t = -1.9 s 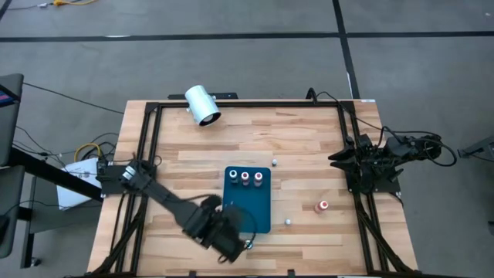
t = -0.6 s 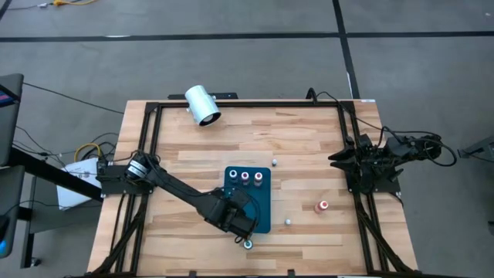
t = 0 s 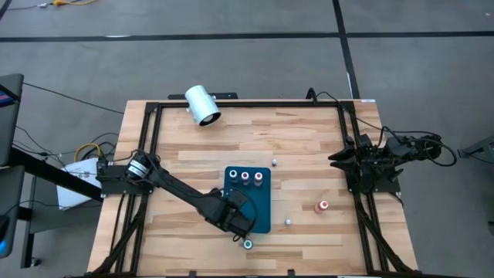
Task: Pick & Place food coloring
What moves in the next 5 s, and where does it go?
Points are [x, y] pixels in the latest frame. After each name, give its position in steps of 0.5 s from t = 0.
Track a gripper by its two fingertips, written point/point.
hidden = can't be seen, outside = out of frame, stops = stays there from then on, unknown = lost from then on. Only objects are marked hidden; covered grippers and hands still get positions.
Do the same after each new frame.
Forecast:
robot's left gripper: [232, 207]/[234, 210] [233, 206]/[235, 208] [234, 206]/[235, 209] [235, 210]/[235, 213] [234, 213]/[235, 216] [234, 212]/[235, 216] [232, 210]/[232, 218] [230, 209]/[231, 218] [231, 202]/[233, 211] [226, 200]/[230, 209] [218, 188]/[222, 197]

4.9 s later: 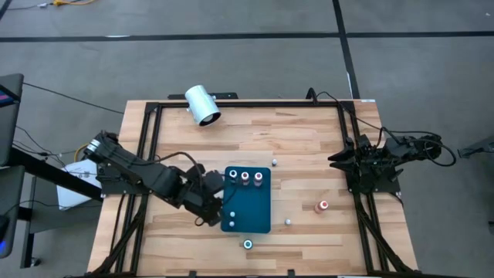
robot's left gripper: [219, 189]/[224, 198] [219, 180]/[223, 189] [221, 175]/[224, 183] [212, 168]/[215, 176] [204, 164]/[207, 171] [197, 161]/[200, 168] stops
robot's right gripper: [329, 165]/[327, 160] [329, 174]/[327, 168] [326, 176]/[324, 170] [320, 180]/[318, 173] [302, 172]/[301, 166] [285, 160]/[286, 153] [281, 163]/[282, 149] [281, 166]/[281, 152] [275, 168]/[274, 155] stops

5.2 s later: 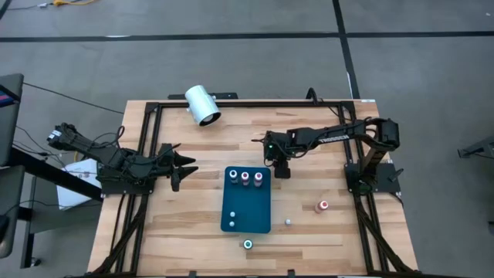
small white-capped food coloring bottle: hidden hidden hidden hidden hidden [262, 200] [253, 212] [247, 216] hidden hidden hidden
robot's left gripper: [196, 160]/[198, 167] [196, 160]/[198, 167] [196, 160]/[198, 167] [196, 161]/[198, 169] [190, 164]/[190, 172] [194, 173]/[193, 181] [195, 176]/[194, 184] [195, 175]/[194, 183] [195, 179]/[193, 186] stops
robot's right gripper: [273, 164]/[272, 158] [274, 163]/[274, 160] [280, 163]/[280, 161] [273, 168]/[273, 166] [264, 186]/[263, 183] [261, 203]/[260, 200] [254, 214]/[253, 211] [244, 221]/[243, 218] [239, 220]/[239, 217] [239, 215]/[239, 213] [241, 214]/[241, 211]

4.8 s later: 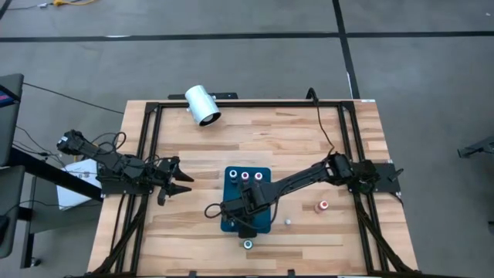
robot's right gripper: [240, 216]/[240, 213] [240, 211]/[240, 208] [240, 212]/[240, 209] [240, 214]/[240, 210] [239, 216]/[239, 208] [243, 215]/[242, 207] [257, 213]/[256, 205] [252, 215]/[252, 207] [264, 209]/[263, 200] [270, 208]/[269, 201] [276, 212]/[275, 204]

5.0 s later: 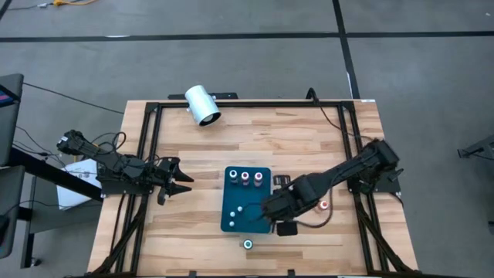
robot's right gripper: [276, 212]/[275, 204] [291, 220]/[290, 213] [291, 227]/[290, 220] [289, 227]/[288, 220] [287, 223]/[287, 216] [287, 223]/[286, 216] [288, 222]/[288, 216] [287, 222]/[287, 216] [284, 225]/[284, 219] [282, 221]/[282, 215] [298, 206]/[300, 201]

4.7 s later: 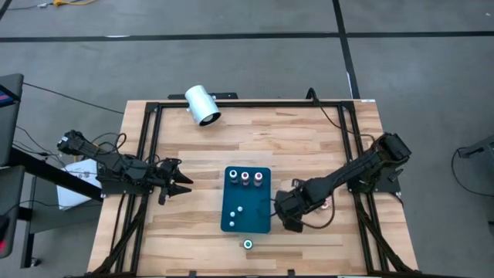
robot's right gripper: [289, 213]/[289, 206] [298, 207]/[302, 202] [298, 202]/[303, 199] [298, 208]/[305, 208] [299, 207]/[305, 207] [306, 193]/[312, 191] [311, 195]/[316, 191] [313, 203]/[316, 198] [310, 207]/[312, 202] [304, 210]/[307, 205] [299, 210]/[302, 205]

